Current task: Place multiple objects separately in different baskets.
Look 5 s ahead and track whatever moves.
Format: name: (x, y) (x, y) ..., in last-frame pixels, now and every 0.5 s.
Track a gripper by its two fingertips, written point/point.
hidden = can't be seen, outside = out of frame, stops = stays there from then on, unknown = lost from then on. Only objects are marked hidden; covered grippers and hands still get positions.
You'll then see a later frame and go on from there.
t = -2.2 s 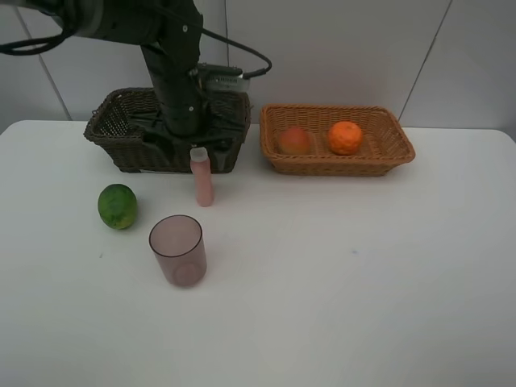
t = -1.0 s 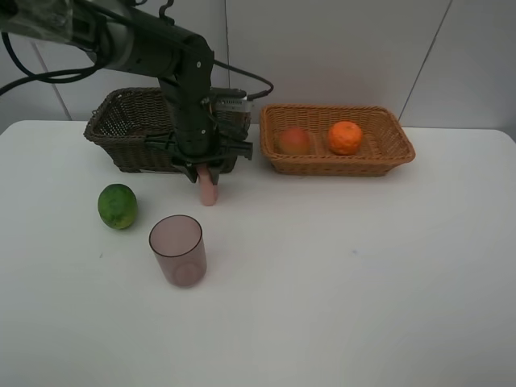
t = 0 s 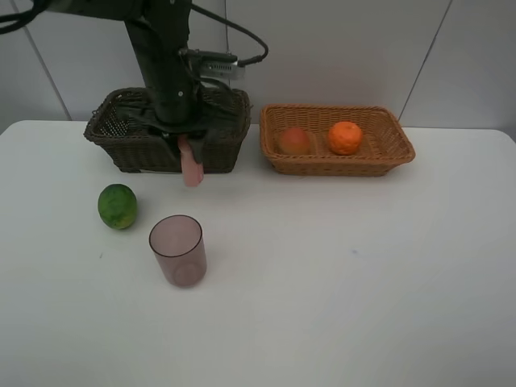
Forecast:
pink bottle with white cap: (189, 157) (142, 116) (141, 100) (144, 100) (152, 119) (154, 125) (153, 123) hidden hidden hidden hidden
black robot gripper: (178, 160)/(199, 163) (128, 117)/(151, 120) (128, 103)/(150, 104) (132, 103)/(152, 104) (140, 122)/(160, 122) (130, 122)/(166, 125) (144, 110)/(189, 120) (158, 144)/(197, 163) (163, 201)/(194, 229) (168, 242)/(192, 277) (172, 244)/(194, 283)

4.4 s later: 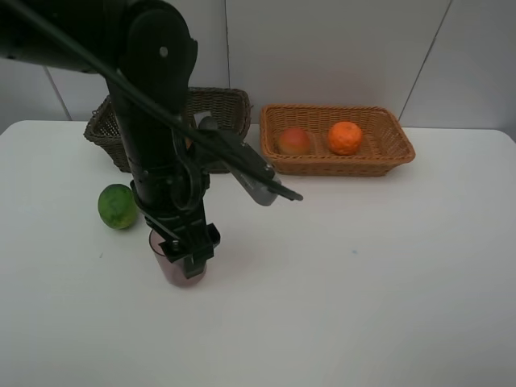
translucent mauve cup: (178, 250) (178, 251) (178, 251) (180, 250) (182, 248) (185, 246) (185, 246) (189, 229) (199, 183) (195, 137) (178, 102)
black robot gripper: (167, 242)/(192, 276) (171, 243)/(194, 282) (174, 245)/(195, 288) (177, 246)/(196, 289) (179, 248)/(196, 288) (182, 250)/(197, 287) (182, 250)/(197, 286) (184, 232)/(206, 264) (188, 182)/(219, 205) (179, 133)/(214, 149) (162, 96)/(198, 109)

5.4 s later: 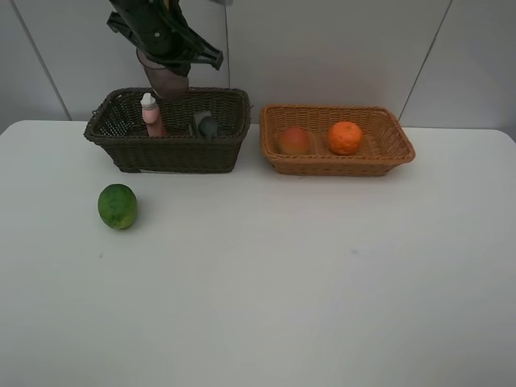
pink bottle with white cap: (153, 122) (153, 122) (149, 123) (135, 128) stops
translucent mauve cup: (165, 74) (169, 98) (173, 117) (178, 119) stops
dark grey bottle: (206, 128) (206, 128) (209, 128) (222, 128) stops
black robot gripper: (148, 66)/(185, 77) (153, 89)/(191, 102) (157, 105)/(198, 120) (152, 100)/(201, 115) (116, 121)/(174, 125) (83, 171)/(144, 168) (62, 197)/(123, 187) (72, 194)/(128, 184) (84, 195)/(137, 189) (88, 198)/(139, 193) (95, 206)/(145, 203)

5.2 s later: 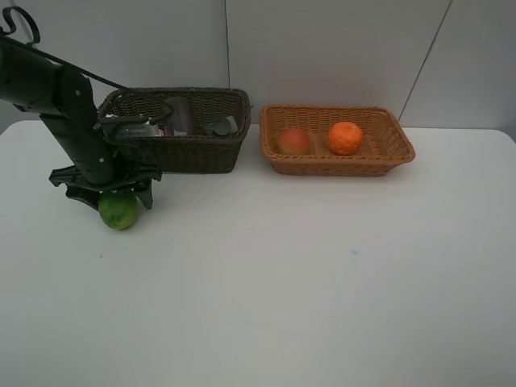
green lime: (118, 206) (121, 208) (132, 196) (143, 184) (193, 160) (270, 123) (307, 96) (312, 114) (314, 126) (315, 137) (316, 145)
black robot gripper: (99, 211)/(149, 209) (103, 212)/(146, 215) (113, 197)/(158, 205) (123, 183)/(170, 196) (172, 156)/(219, 173) (250, 117)/(294, 131) (291, 92)/(329, 104) (296, 111)/(332, 125) (297, 123)/(333, 137) (292, 119)/(336, 134) (220, 102)/(270, 113)

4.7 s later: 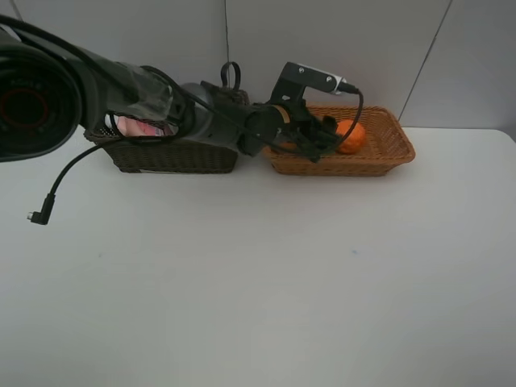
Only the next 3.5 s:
black robot gripper: (289, 117)/(338, 132) (181, 94)/(232, 102) (117, 81)/(169, 84) outside outside outside outside outside

